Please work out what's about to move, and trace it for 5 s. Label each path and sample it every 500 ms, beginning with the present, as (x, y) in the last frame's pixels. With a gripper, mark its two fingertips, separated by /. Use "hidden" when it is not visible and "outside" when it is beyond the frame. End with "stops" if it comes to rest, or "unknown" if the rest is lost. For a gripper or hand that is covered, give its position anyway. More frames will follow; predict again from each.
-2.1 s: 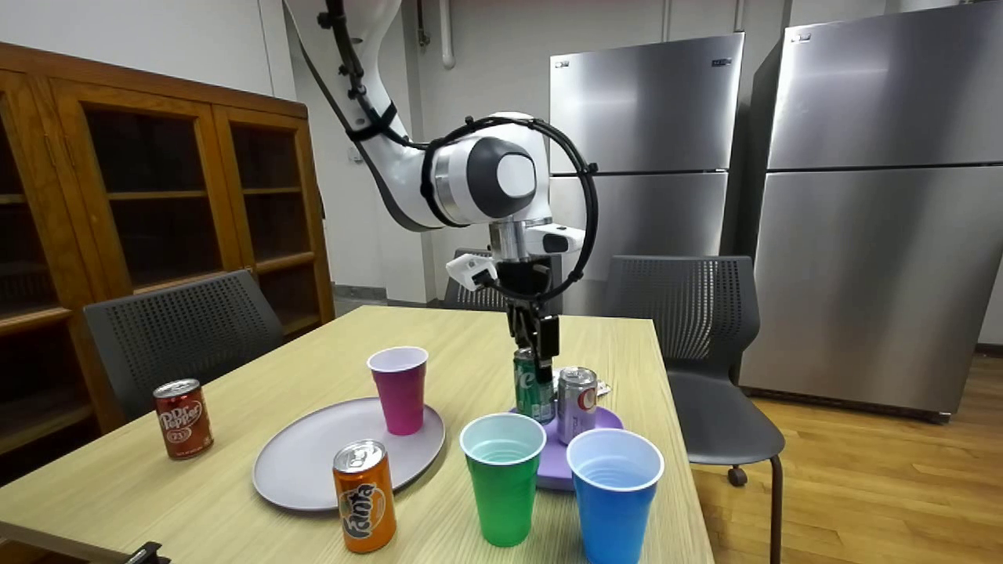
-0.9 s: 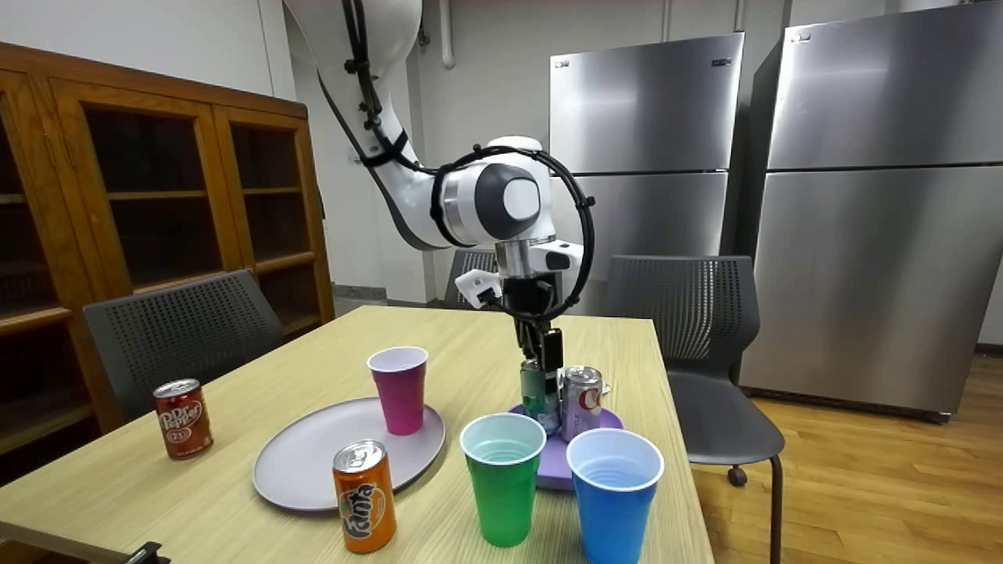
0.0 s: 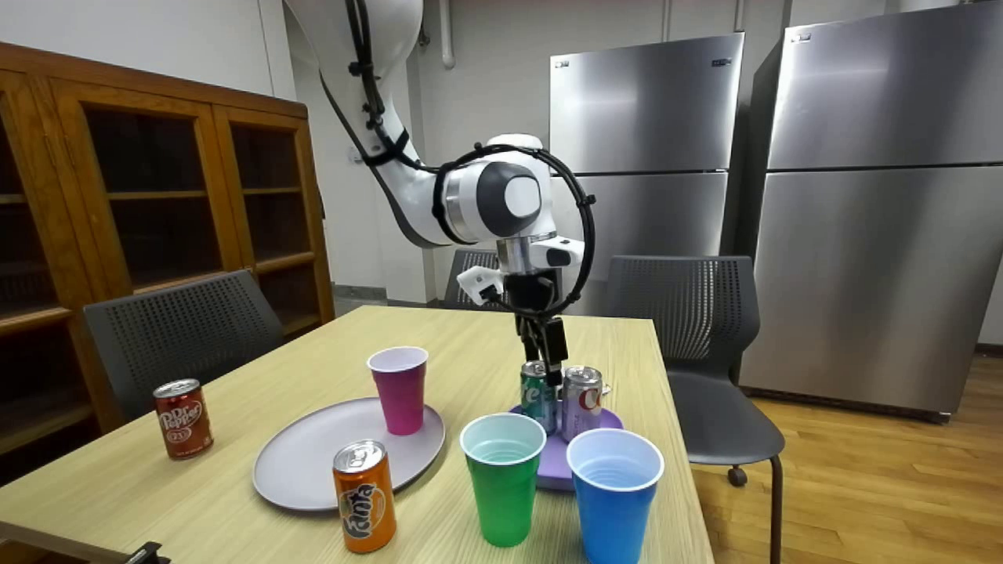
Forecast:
gripper: (557, 385)/(534, 366) (557, 363)/(534, 345) (539, 335)/(516, 317) (512, 327)/(490, 308) (492, 356)/(470, 335) (494, 384)/(473, 360) (502, 403)/(480, 377) (501, 416)/(479, 388) (497, 432)/(478, 403) (496, 444)/(484, 420) (505, 442)/(502, 437)

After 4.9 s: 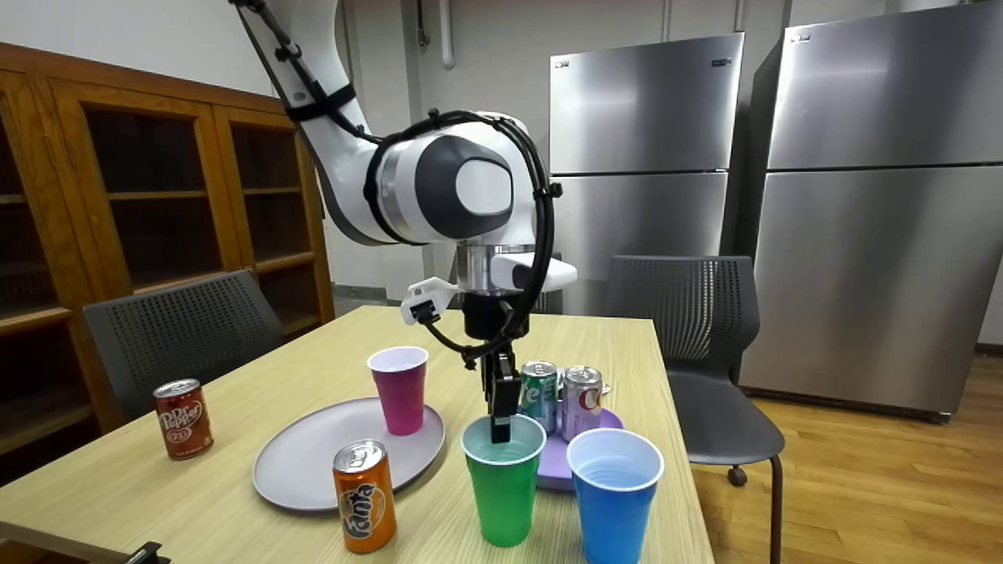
green plastic cup: (503, 478) (517, 475) (517, 437) (482, 397) (447, 389) (425, 394) (403, 394) (379, 390) (379, 399) (377, 412) (376, 420)
gripper: (502, 443)/(497, 432) (513, 441)/(512, 439) (511, 406)/(510, 404) (473, 367)/(472, 366) (435, 361)/(433, 360) (412, 368)/(410, 367) (385, 367)/(383, 366) (361, 366)/(359, 365) (360, 375)/(358, 375) (356, 390)/(353, 390) (357, 395)/(355, 395)

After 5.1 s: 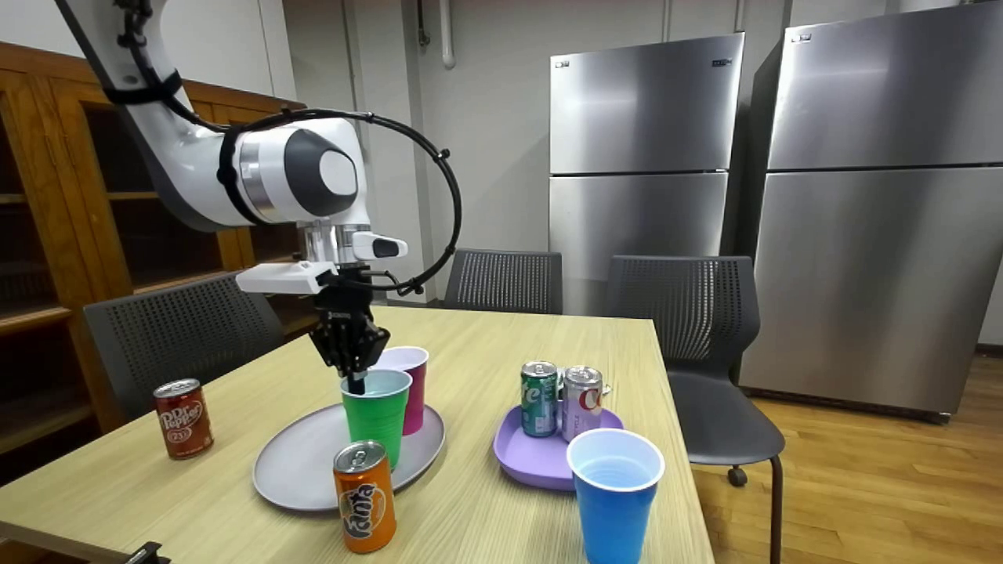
gripper: (357, 395)/(355, 395) (367, 397)/(349, 395) (379, 389)/(337, 384) (371, 368)/(329, 363) (366, 339)/(320, 334) (349, 320)/(302, 315) (303, 304)/(252, 301) (253, 304)/(197, 303) (230, 322)/(172, 323) (219, 347)/(160, 349) (216, 368)/(157, 370)

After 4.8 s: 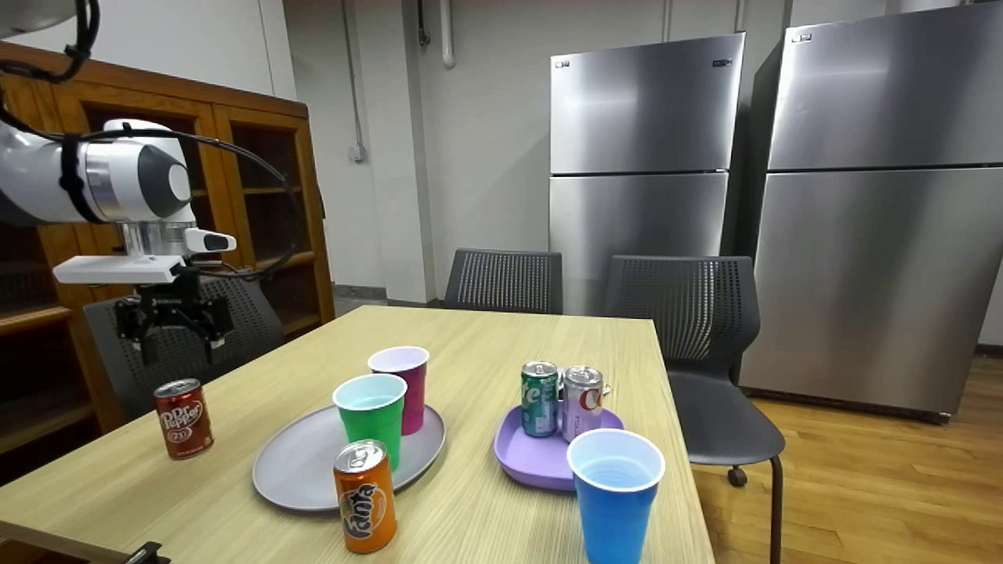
red Dr Pepper can: (183, 418) (183, 418) (183, 418) (183, 418) (183, 418) (184, 416) (194, 386) (205, 355) (236, 326) (281, 298) (315, 277)
gripper: (214, 361)/(155, 363) (218, 377)/(159, 380) (219, 384)/(160, 387) (218, 393)/(158, 397) (216, 401)/(155, 405) (210, 408)/(160, 411) (206, 404)/(166, 407) (219, 353)/(179, 356) (256, 318)/(216, 320) (298, 292)/(261, 294) (332, 270)/(296, 270)

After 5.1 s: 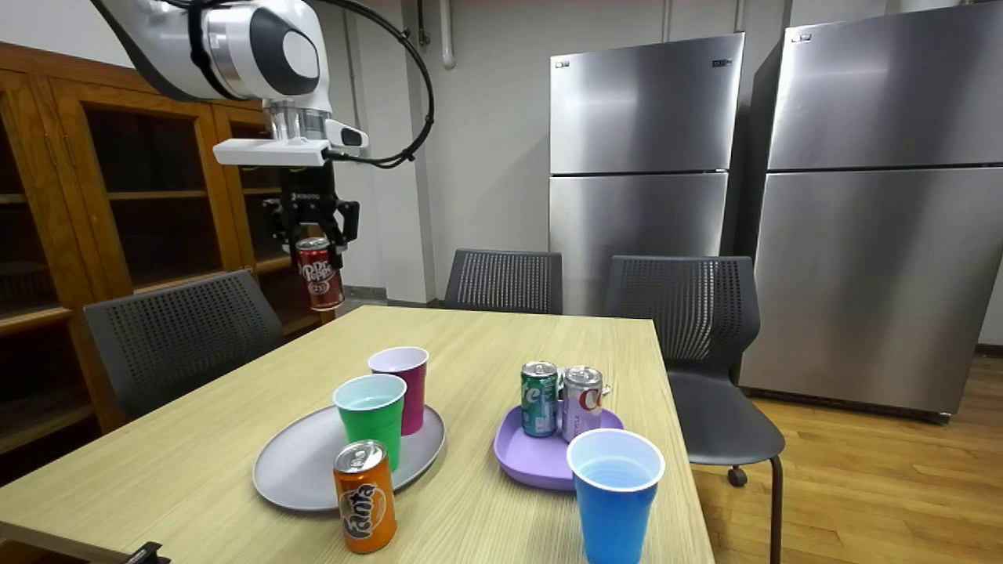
red Dr Pepper can: (320, 274) (357, 271) (393, 282) (425, 309) (454, 338) (484, 367) (513, 396) (527, 406) (531, 413) stops
gripper: (338, 268)/(302, 268) (377, 263)/(342, 262) (411, 275)/(375, 272) (441, 303)/(405, 298) (483, 333)/(447, 325) (511, 368)/(477, 356) (528, 398)/(497, 386) (543, 406)/(513, 394) (545, 415)/(515, 403) stops

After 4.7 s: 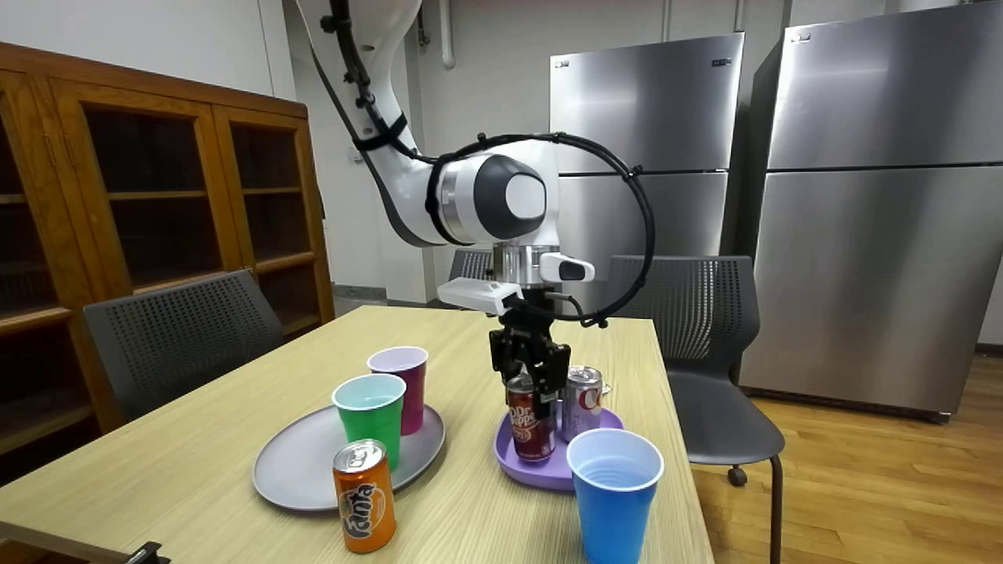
gripper: (543, 419)/(514, 406) (542, 421)/(513, 409) (544, 419)/(510, 403) (562, 396)/(520, 379) (569, 366)/(525, 351) (551, 363)/(505, 347) (496, 374)/(449, 355) (490, 373)/(443, 355) (474, 395)/(424, 378) (453, 432)/(396, 415) (432, 446)/(371, 429)

